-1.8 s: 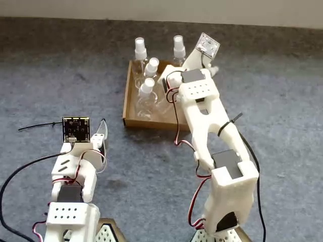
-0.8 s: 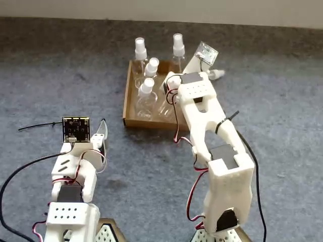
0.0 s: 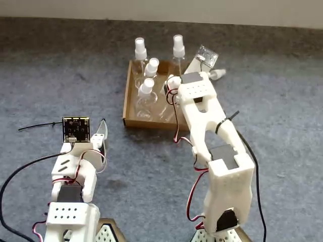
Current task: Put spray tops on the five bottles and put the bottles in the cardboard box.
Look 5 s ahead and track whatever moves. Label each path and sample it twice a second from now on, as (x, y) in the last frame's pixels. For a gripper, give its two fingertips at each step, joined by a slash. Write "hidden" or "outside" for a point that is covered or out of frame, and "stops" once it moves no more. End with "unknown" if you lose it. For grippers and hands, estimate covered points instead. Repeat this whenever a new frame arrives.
clear plastic bottle: (178, 102) (178, 102) (175, 98) (184, 98) (195, 103) (215, 111) (217, 138) (225, 145) (230, 143) stops
white spray top with tube: (206, 80) (206, 80) (207, 78) (211, 77) hidden hidden hidden hidden (229, 92) stops
right gripper: (171, 100)/(185, 111) (171, 101)/(185, 112) (171, 92)/(184, 105) (179, 92)/(193, 104) (187, 100)/(205, 109) (200, 114)/(226, 117) (206, 134)/(229, 135) (213, 143)/(237, 143) (223, 150)/(248, 149) (230, 120)/(255, 123) (226, 92)/(249, 95)

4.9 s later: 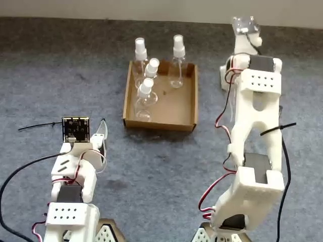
white spray top with tube: (229, 93) (229, 93) (229, 93) (229, 93) (228, 93) (227, 94) (246, 93) (259, 88) hidden (169, 179) (169, 179)
right gripper: (227, 90)/(251, 93) (220, 103)/(243, 105) (219, 114)/(241, 115) (219, 125)/(240, 125) (218, 111)/(236, 111) (218, 90)/(233, 90) (239, 87)/(254, 89) (235, 93)/(249, 93) (165, 164)/(177, 157) (152, 175)/(166, 167) (200, 145)/(221, 142)

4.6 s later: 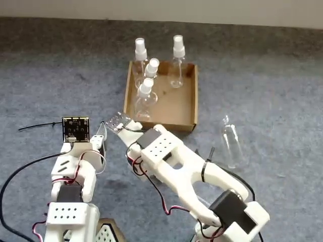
clear plastic bottle: (231, 142) hidden hidden (231, 142) (231, 142) (231, 142) (231, 142) (237, 134) (245, 129) (237, 149) (231, 166)
left gripper: (99, 124)/(103, 122) (99, 124)/(103, 122) (99, 124)/(103, 122) (99, 124)/(103, 122) (99, 126)/(103, 123) (99, 126)/(103, 123) (99, 126)/(103, 123) (98, 130)/(102, 127) (104, 142)/(108, 140) (123, 156)/(127, 155) (139, 165)/(145, 166)
right gripper: (150, 177)/(164, 169) (212, 137)/(235, 135) (216, 139)/(241, 138) (219, 140)/(246, 139) (221, 134)/(246, 133) (220, 127)/(245, 127) (218, 129)/(242, 129) (222, 124)/(247, 125) (226, 119)/(254, 121) (219, 139)/(246, 139) (212, 156)/(239, 153)

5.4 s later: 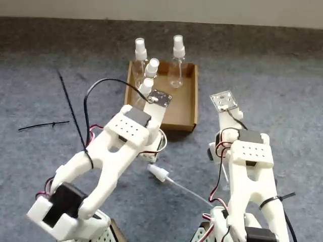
clear plastic bottle: (230, 168) (236, 168) (236, 168) (236, 168) (236, 168) (235, 169) (235, 169) (236, 171) (238, 173) (236, 169) (207, 139)
white spray top with tube: (169, 179) (169, 179) (171, 185) (152, 174) (117, 159) (117, 159) (116, 160) (106, 165) (102, 167) (93, 163) (68, 112)
left gripper: (143, 159)/(153, 161) (155, 171)/(179, 177) (163, 181)/(173, 186) (140, 170)/(152, 173) (89, 148)/(117, 151) (96, 159)/(132, 155) (94, 158)/(115, 156) (93, 155)/(110, 154) (89, 154)/(109, 156) (86, 152)/(102, 153) (62, 100)/(79, 97)
right gripper: (211, 159)/(238, 156) (217, 157)/(244, 156) (217, 157)/(244, 156) (217, 157)/(244, 156) (217, 157)/(244, 156) (217, 160)/(243, 158) (217, 160)/(243, 158) (217, 161)/(244, 160) (220, 162)/(248, 162) (216, 162)/(246, 159) (191, 143)/(218, 132)

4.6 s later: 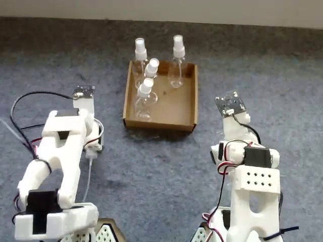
clear plastic bottle: (235, 168) (199, 132) (170, 120) (170, 129) (171, 137) (171, 137) (171, 137) (171, 137) (172, 136) (181, 128) (188, 115)
white spray top with tube: (90, 162) (63, 100) (72, 83) (120, 83) (168, 83) (169, 104) (166, 121) (168, 125) (171, 122) (181, 114) (190, 99)
left gripper: (85, 151)/(99, 151) (57, 87)/(74, 84) (61, 74)/(89, 70) (110, 71)/(135, 71) (159, 69)/(182, 73) (160, 90)/(185, 97) (153, 100)/(183, 111) (142, 85)/(172, 96) (140, 95)/(169, 105) (89, 99)/(120, 99) (51, 106)/(82, 98)
right gripper: (215, 161)/(245, 157) (186, 139)/(211, 126) (154, 119)/(179, 105) (155, 130)/(179, 114) (156, 141)/(179, 123) (156, 140)/(179, 123) (155, 137)/(179, 123) (154, 135)/(179, 123) (156, 133)/(181, 121) (165, 122)/(193, 114) (173, 105)/(203, 100)

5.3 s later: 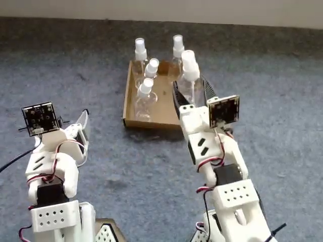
clear plastic bottle: (190, 93) (186, 95) (182, 94) (182, 94) (181, 95) (181, 95) (182, 95) (185, 98) (184, 100) (183, 103) (183, 104)
white spray top with tube: (192, 75) (190, 79) (186, 78) (185, 78) (184, 79) (183, 80) (185, 79) (188, 82) (187, 84) (186, 87) (186, 88)
right gripper: (175, 82)/(204, 79) (174, 84)/(199, 83) (171, 84)/(194, 81) (170, 85)/(194, 83) (170, 86)/(193, 85) (170, 87)/(193, 85) (172, 87)/(195, 85) (175, 86)/(201, 84) (175, 83)/(202, 80) (177, 80)/(204, 77) (178, 80)/(211, 78)

